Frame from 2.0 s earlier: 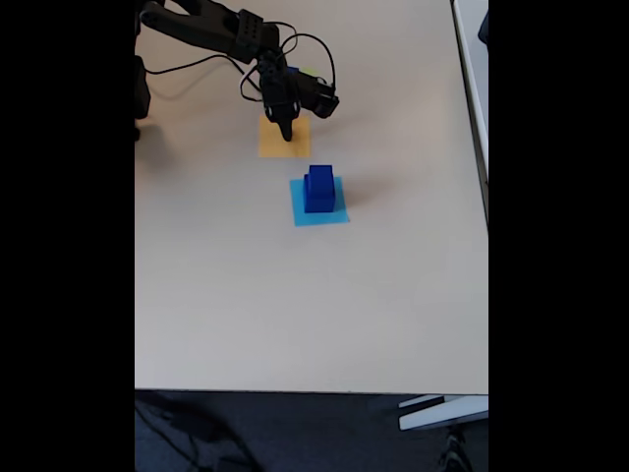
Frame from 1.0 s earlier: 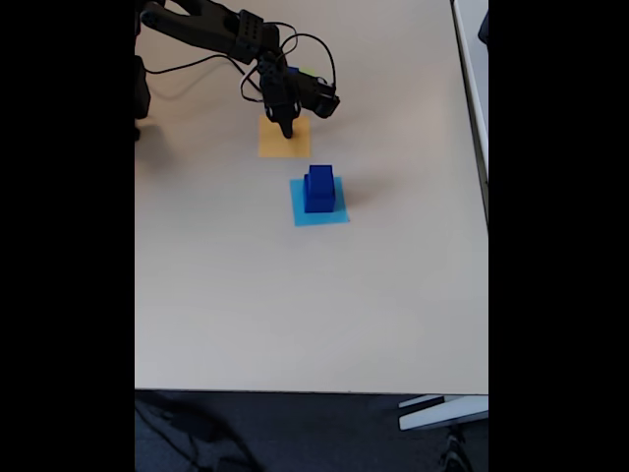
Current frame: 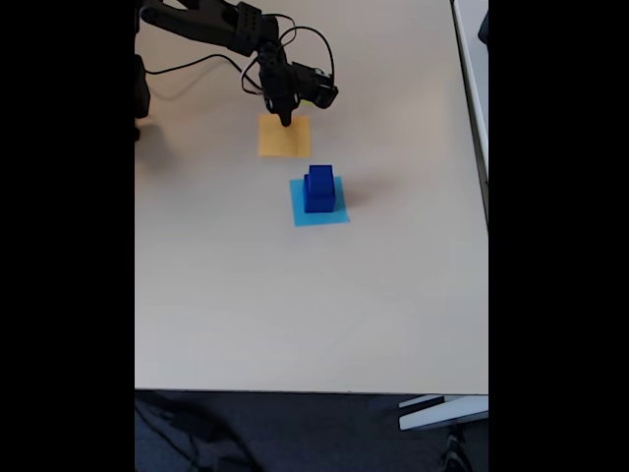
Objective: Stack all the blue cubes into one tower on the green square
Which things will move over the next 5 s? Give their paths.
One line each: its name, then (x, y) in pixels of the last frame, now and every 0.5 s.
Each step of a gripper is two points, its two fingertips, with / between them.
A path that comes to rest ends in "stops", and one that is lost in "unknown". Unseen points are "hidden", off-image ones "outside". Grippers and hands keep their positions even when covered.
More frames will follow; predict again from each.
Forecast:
tiny blue cube: (287, 120) (312, 85) (304, 78) (297, 72) (293, 68) stops
gripper: (286, 120)/(287, 122) (314, 85)/(315, 88) (307, 61)/(306, 63) (298, 62)/(297, 64) (299, 66)/(298, 69) (295, 71)/(295, 74) (296, 72)/(295, 74) (297, 72)/(295, 78) (297, 72)/(294, 83) (314, 55)/(313, 67) (374, 43)/(379, 52)

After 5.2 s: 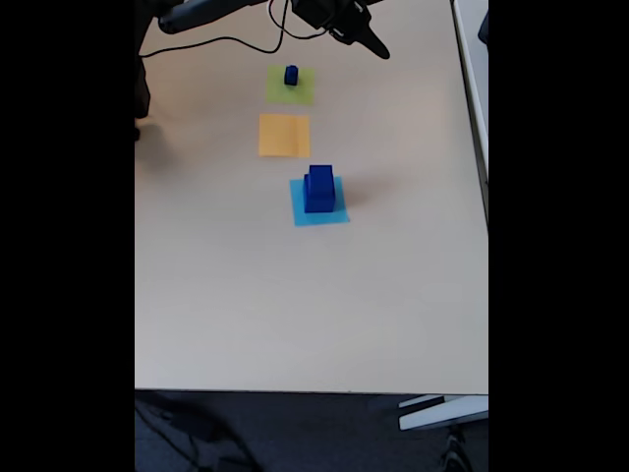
medium blue cube: (320, 181) (320, 181) (320, 181) (320, 181) (320, 181) (320, 181) (320, 181) (320, 181) (318, 166) (315, 148) (312, 130)
gripper: (380, 49)/(387, 56) (351, 91)/(356, 97) (324, 126)/(332, 142) (321, 152)/(328, 169) (323, 163)/(329, 181) (322, 164)/(328, 184) (324, 167)/(329, 188) (323, 170)/(328, 190) (320, 171)/(323, 184) (316, 160)/(319, 173) (310, 133)/(313, 145)

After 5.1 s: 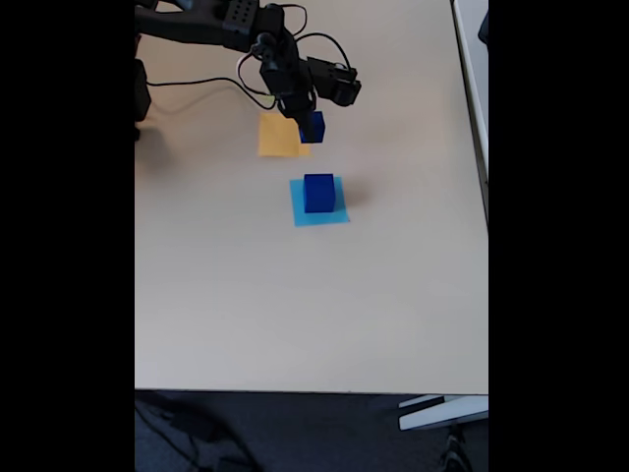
medium blue cube: (312, 127) (304, 125) (296, 123) (289, 121) (287, 122) stops
gripper: (311, 125)/(313, 137) (298, 110)/(298, 123) (291, 115)/(291, 127) (289, 118)/(289, 131) (286, 121)/(285, 133) (286, 121)/(285, 134) (286, 122)/(285, 136) (289, 122)/(289, 142) (319, 104)/(324, 125) (332, 67)/(334, 89) (322, 53)/(321, 75)

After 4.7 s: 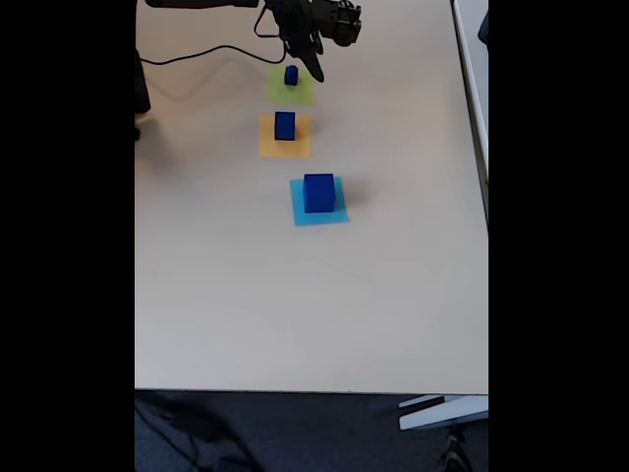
gripper: (325, 58)/(325, 81) (320, 51)/(318, 73) (307, 59)/(306, 78) (302, 62)/(302, 78) (299, 65)/(299, 80) (297, 67)/(298, 78) (296, 70)/(297, 79) stops

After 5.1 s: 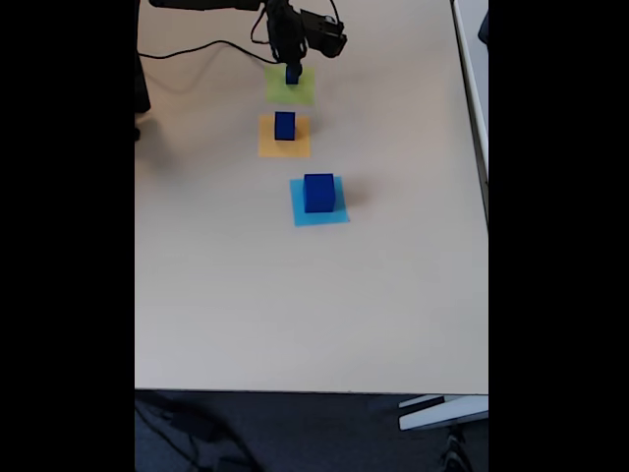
tiny blue cube: (298, 69) (332, 71) (329, 115) (325, 146) (320, 176) (321, 175) (322, 175) (322, 177) (322, 178) (318, 182) (320, 183)
gripper: (300, 71)/(300, 73) (335, 72)/(335, 74) (331, 116)/(332, 118) (319, 161)/(320, 163) (322, 175)/(323, 177) (327, 173)/(327, 175) (325, 173)/(325, 175) (325, 175)/(326, 177) (325, 175)/(325, 178) (321, 180)/(322, 183) (321, 182)/(322, 187)

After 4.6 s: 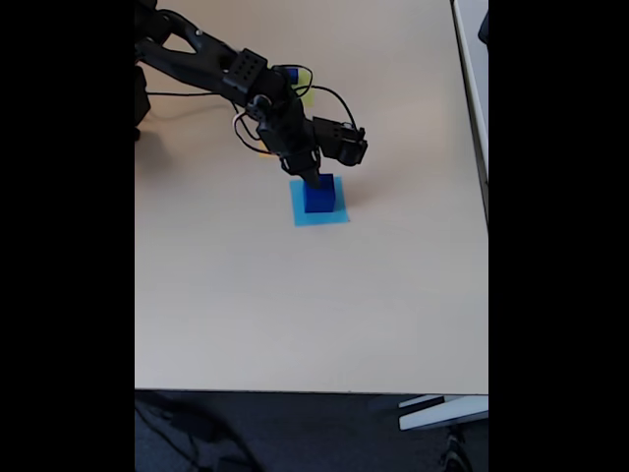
gripper: (320, 181)/(321, 185) (321, 182)/(322, 188) (336, 169)/(338, 178) (367, 77)/(372, 85) (317, 58)/(317, 68) (311, 59)/(310, 69) (308, 68)/(307, 81) (310, 70)/(310, 87) (314, 60)/(313, 85) (304, 66)/(303, 93) (301, 66)/(301, 90)

